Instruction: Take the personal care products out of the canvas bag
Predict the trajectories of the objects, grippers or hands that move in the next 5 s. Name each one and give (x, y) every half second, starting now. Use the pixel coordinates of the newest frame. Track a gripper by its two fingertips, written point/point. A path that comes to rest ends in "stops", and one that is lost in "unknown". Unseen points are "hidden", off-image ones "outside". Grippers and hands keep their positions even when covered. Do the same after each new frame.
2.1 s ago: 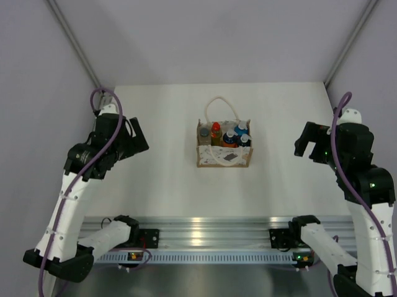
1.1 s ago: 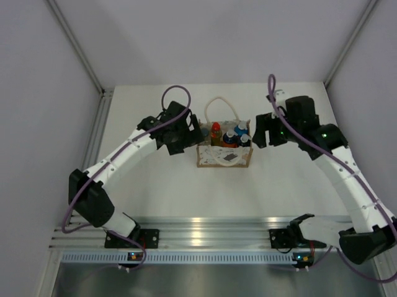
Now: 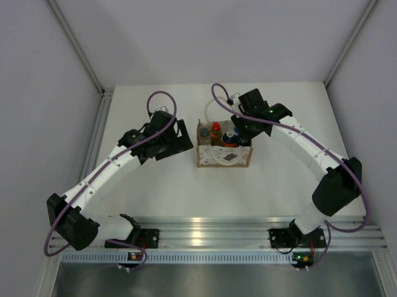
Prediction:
orange pump bottle with navy top: (243, 148) (243, 148) (243, 148) (243, 148) (243, 148) (243, 143) (245, 137) (254, 131) (268, 128) (279, 129) (278, 129)
robot's left gripper: (170, 153)/(192, 146) (168, 154)/(190, 146) (167, 154)/(189, 146) (165, 154)/(187, 146) (165, 154)/(187, 147) (162, 154)/(184, 147) (160, 154)/(183, 147) (160, 154)/(182, 148) (159, 155)/(181, 148) (157, 156)/(180, 150) (155, 157)/(178, 152)
robot's right gripper: (242, 137)/(246, 135) (242, 137)/(246, 135) (242, 138)/(246, 135) (243, 139)/(248, 136) (244, 139)/(247, 137) (244, 137)/(247, 135) (246, 124)/(249, 122) (253, 107)/(257, 106) (276, 96)/(280, 95) (283, 114)/(287, 114) (283, 114)/(287, 114)

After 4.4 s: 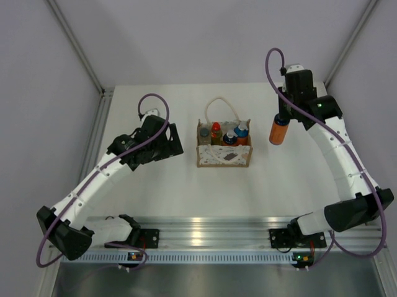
orange pump bottle with bright blue top: (241, 138) (241, 138) (241, 138) (241, 138) (241, 138) (241, 138) (241, 138) (241, 136) (242, 130) (245, 120) (264, 116)
robot's left gripper: (158, 155)/(180, 149) (155, 157)/(179, 151) (153, 160)/(176, 155) (153, 161)/(176, 156) stops
robot's right gripper: (283, 111)/(287, 111) (285, 114)/(288, 114) (281, 117)/(285, 117) (274, 112)/(286, 111) (242, 116)/(249, 114) (238, 124)/(244, 122) (240, 125)/(244, 124) (240, 125)/(243, 124) (241, 118)/(244, 117) (246, 102)/(250, 101) (265, 91)/(270, 91)

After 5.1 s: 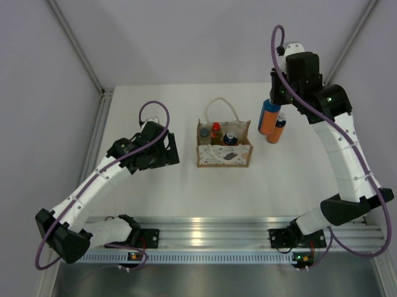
orange pump bottle with bright blue top: (269, 116) (290, 130) (301, 136) (298, 132) (297, 131) (297, 131) hidden (297, 131) stops
robot's right gripper: (273, 93)/(277, 92) (306, 111)/(310, 111) (311, 118)/(315, 119) (303, 117)/(307, 118) (296, 114)/(309, 118) (266, 106)/(280, 106) (223, 132)/(235, 127) (226, 136)/(234, 133) (229, 133)/(234, 131) stops

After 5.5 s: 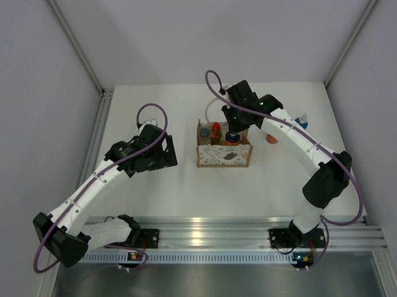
orange pump bottle with navy top: (232, 142) (253, 126) (273, 116) (283, 129) (292, 141) (297, 148) stops
robot's right gripper: (232, 130)/(235, 129) (239, 111)/(243, 110) (286, 96)/(290, 96) (300, 119)/(305, 119) (306, 131)/(310, 132) (299, 132)/(312, 135) (270, 119)/(286, 120) (220, 127)/(234, 123) (213, 125)/(224, 121) (213, 128)/(220, 125) (214, 127)/(219, 125)

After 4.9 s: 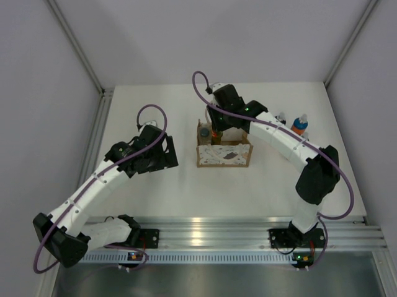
yellow bottle with red cap: (216, 139) (218, 140) (224, 136) (230, 125) (255, 120) (278, 131) (283, 144) (279, 146) stops
robot's left gripper: (152, 167)/(175, 162) (152, 167)/(175, 163) (152, 167)/(175, 163) (152, 167)/(175, 163) (152, 167)/(175, 163) (152, 167)/(175, 163) (152, 168)/(176, 163) (155, 162)/(178, 158) (169, 136)/(193, 134) (186, 130)/(208, 127) (194, 134)/(214, 129)
robot's right gripper: (214, 127)/(219, 125) (215, 127)/(220, 125) (221, 122)/(226, 119) (228, 104)/(234, 102) (266, 90)/(273, 89) (284, 111)/(291, 111) (287, 127)/(293, 127) (280, 126)/(296, 127) (277, 114)/(302, 117) (272, 135)/(295, 138) (270, 138)/(292, 141)

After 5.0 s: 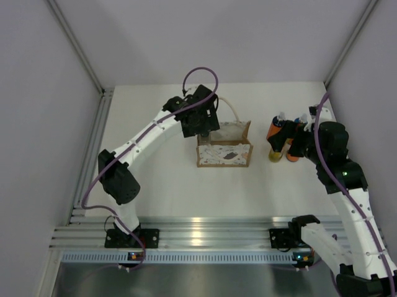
clear bottle with dark grey cap: (205, 140) (205, 140) (206, 141) (207, 142) (208, 143) (209, 143) (210, 143) (215, 138) (214, 126) (214, 115) (181, 120)
robot's left gripper: (194, 134)/(214, 129) (198, 136)/(217, 130) (200, 137)/(217, 132) (199, 139)/(217, 135) (198, 140)/(214, 139) (199, 140)/(212, 140) (201, 141)/(212, 141) (208, 137)/(220, 137) (214, 131)/(226, 130) (203, 111)/(216, 109) (158, 110)/(171, 106)

